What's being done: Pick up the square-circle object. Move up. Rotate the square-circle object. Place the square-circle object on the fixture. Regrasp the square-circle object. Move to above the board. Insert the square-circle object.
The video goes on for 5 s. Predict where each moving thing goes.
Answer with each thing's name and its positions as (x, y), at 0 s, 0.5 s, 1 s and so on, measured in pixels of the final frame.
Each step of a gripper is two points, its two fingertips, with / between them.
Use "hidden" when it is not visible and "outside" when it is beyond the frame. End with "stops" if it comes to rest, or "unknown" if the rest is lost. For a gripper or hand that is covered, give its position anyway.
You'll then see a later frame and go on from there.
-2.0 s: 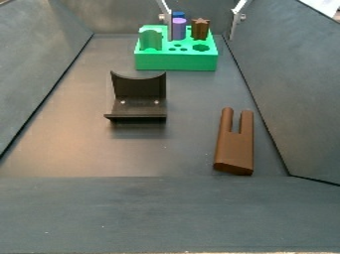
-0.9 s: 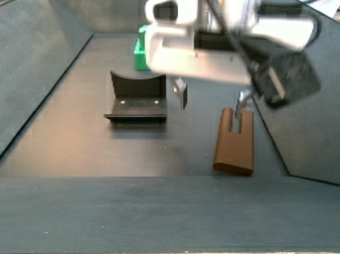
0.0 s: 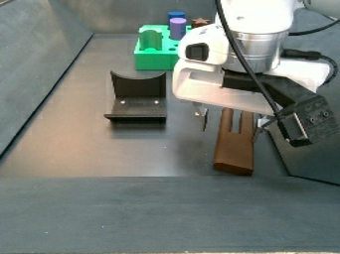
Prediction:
brown square-circle two-pronged peg: (235, 142) (235, 142) (230, 141) (231, 140) (231, 137) (229, 125) (226, 107) (223, 89) (221, 82) (222, 82) (225, 83)
gripper: (206, 129)/(250, 138) (209, 133)/(253, 142) (211, 135)/(255, 144) (219, 139)/(245, 145) (221, 137)/(240, 140) (222, 135)/(241, 139) (224, 123)/(244, 127) (211, 90)/(231, 94) (211, 82)/(230, 88) (213, 81)/(229, 90) (216, 81)/(226, 91)

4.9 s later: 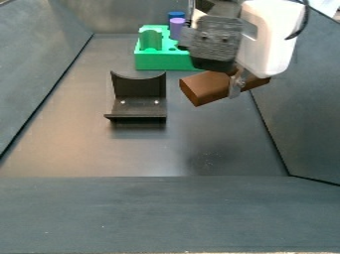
brown square-circle two-pronged peg: (224, 83) (227, 84) (227, 85) (227, 86) (227, 86) (226, 86) (224, 95) (219, 117) (217, 124) stops
gripper: (215, 81)/(226, 91) (218, 80)/(223, 91) (222, 80)/(219, 91) (225, 81)/(215, 90) (228, 83)/(212, 88) (230, 85)/(210, 86) (230, 92)/(210, 93) (224, 115)/(207, 116) (232, 121)/(194, 122) (238, 99)/(196, 100) (246, 73)/(201, 76)

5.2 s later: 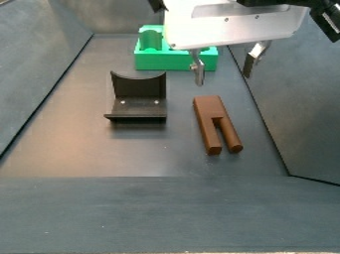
gripper: (242, 76)/(201, 83) (236, 73)/(206, 89) (230, 71)/(213, 92) (222, 70)/(222, 94) (215, 70)/(231, 94) (208, 71)/(238, 92) (203, 73)/(243, 89) (200, 77)/(245, 85) (199, 80)/(245, 81) (199, 96)/(241, 96) (196, 115)/(236, 115)

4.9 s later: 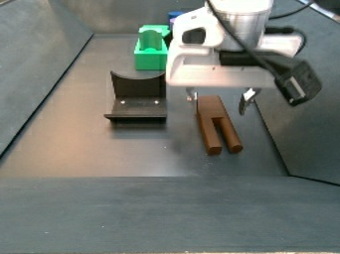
brown square-circle two-pronged peg: (217, 124) (216, 124) (219, 110) (222, 93) (231, 63) (213, 39) (195, 15) (178, 0) (160, 9) (149, 29) (145, 45)
gripper: (197, 111)/(237, 112) (202, 123)/(225, 124) (206, 111)/(224, 111) (208, 94)/(228, 94) (213, 66)/(235, 66) (212, 35)/(235, 37) outside outside outside (131, 24)/(151, 26) (126, 23)/(146, 24)

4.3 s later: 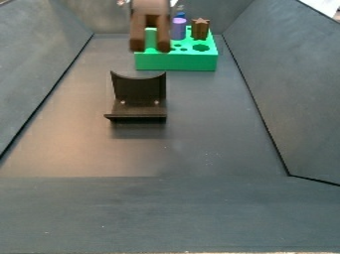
brown square-circle two-pronged peg: (151, 22) (147, 39) (143, 55) (139, 72) (137, 81) stops
gripper: (140, 23)/(160, 24) (125, 24)/(146, 25) (127, 27)/(147, 27) (129, 65)/(147, 64) (129, 80)/(145, 80) (122, 81)/(153, 81) (114, 63)/(154, 63) (111, 35)/(155, 35) (133, 37)/(176, 36) (157, 36)/(200, 36) (175, 48)/(209, 54)

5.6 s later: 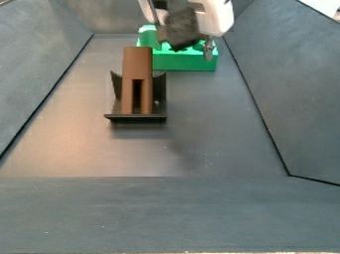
brown square-circle two-pronged peg: (137, 81) (137, 81) (137, 81) (137, 81) (137, 81) (137, 81) (137, 81) (141, 72) (152, 56) (179, 32) (199, 20)
gripper: (178, 50)/(206, 58) (182, 52)/(201, 60) (185, 55)/(193, 58) (185, 55)/(188, 56) (172, 56)/(172, 57) (159, 56)/(157, 57) (149, 56)/(144, 58) (140, 57)/(137, 57) (156, 39)/(155, 37) (181, 11)/(182, 6) outside

